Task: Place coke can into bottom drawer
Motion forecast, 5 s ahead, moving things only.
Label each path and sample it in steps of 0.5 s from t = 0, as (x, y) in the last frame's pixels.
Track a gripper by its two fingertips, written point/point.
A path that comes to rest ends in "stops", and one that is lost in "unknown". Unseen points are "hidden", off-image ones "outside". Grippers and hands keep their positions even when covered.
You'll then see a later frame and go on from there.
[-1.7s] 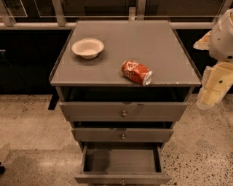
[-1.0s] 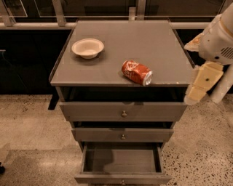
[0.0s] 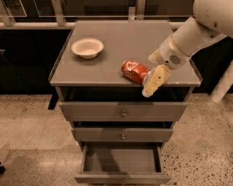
red coke can: (137, 73) (137, 73) (137, 74) (136, 77) (135, 76) (136, 74) (140, 73) (148, 97) (157, 127) (158, 128) (159, 138)
robot gripper: (146, 94)/(149, 58) (134, 93)/(136, 59) (129, 90)/(131, 62) (128, 85)/(130, 66) (127, 82)/(129, 66) (127, 80)/(130, 63) (129, 80)/(133, 60) (136, 102)/(143, 81) (145, 130)/(154, 112) (146, 131)/(155, 113) (148, 138)/(158, 124)

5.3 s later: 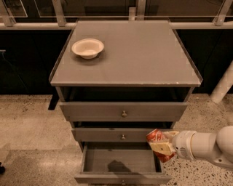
red coke can: (161, 146) (160, 149) (161, 152) (161, 157) (156, 163) (156, 164) (155, 165) (150, 163) (146, 161) (143, 158) (142, 158)
robot gripper: (151, 145)/(160, 134) (150, 148)/(160, 138) (152, 151)/(161, 142) (152, 154)/(160, 147) (149, 160)/(155, 156) (149, 161)/(155, 157) (149, 161)/(154, 157) (143, 160)/(149, 156) (140, 158)/(145, 154) (137, 155)/(142, 152) (136, 155)/(142, 152)

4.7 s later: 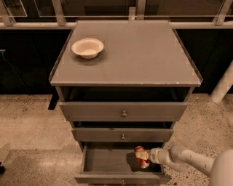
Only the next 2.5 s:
red coke can: (142, 157) (142, 158) (143, 159) (143, 161) stops
robot gripper: (136, 155)/(142, 151) (136, 155)/(142, 152) (137, 157)/(142, 154) (137, 158)/(142, 155) stops

